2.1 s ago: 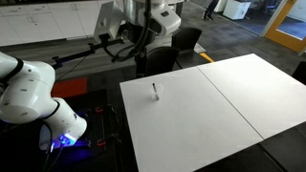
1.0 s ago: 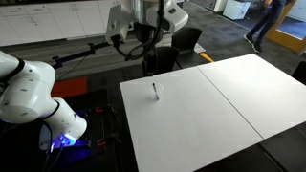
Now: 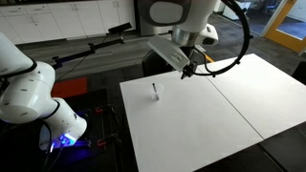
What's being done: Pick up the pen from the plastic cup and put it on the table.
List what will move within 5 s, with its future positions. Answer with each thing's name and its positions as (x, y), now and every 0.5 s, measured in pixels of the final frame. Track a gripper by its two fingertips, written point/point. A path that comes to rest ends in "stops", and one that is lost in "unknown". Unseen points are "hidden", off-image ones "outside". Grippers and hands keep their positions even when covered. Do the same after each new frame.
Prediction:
gripper: (183, 78)/(168, 65) (188, 75)/(171, 67) (188, 74)/(171, 67) (186, 74)/(170, 73) (179, 74)/(166, 77) (170, 77)/(161, 82) (167, 80)/(158, 84) (167, 81)/(157, 85) (166, 82)/(157, 87) (164, 83)/(156, 88) (160, 83)/(155, 86)

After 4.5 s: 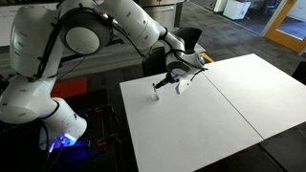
black and grey pen: (156, 92) (156, 92) (156, 92) (156, 92) (156, 92) (154, 91) (155, 90) (155, 88) (154, 84) (156, 77) (158, 69)
gripper: (164, 83)/(157, 88) (161, 83)/(156, 86) (159, 84)/(154, 88) (158, 86)/(154, 89) (157, 86)/(153, 89) (154, 87)/(153, 89) (155, 87)/(154, 88) (155, 84)/(153, 85) (153, 81)/(151, 82) (151, 69)/(150, 71) (156, 63)/(154, 65)

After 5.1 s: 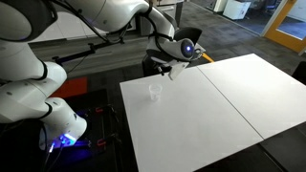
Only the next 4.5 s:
black and grey pen: (159, 68) (165, 76) (172, 84) (176, 93) (182, 97) (185, 101) (185, 103) (187, 109) (183, 107) (185, 109)
gripper: (158, 63)/(156, 65) (170, 69)/(167, 70) (173, 78)/(170, 79) (179, 88)/(176, 88) (185, 92)/(183, 91) (189, 98)/(187, 96) (189, 101)/(187, 100) (190, 99)/(183, 94) (184, 92)/(174, 84) (177, 90)/(167, 82)

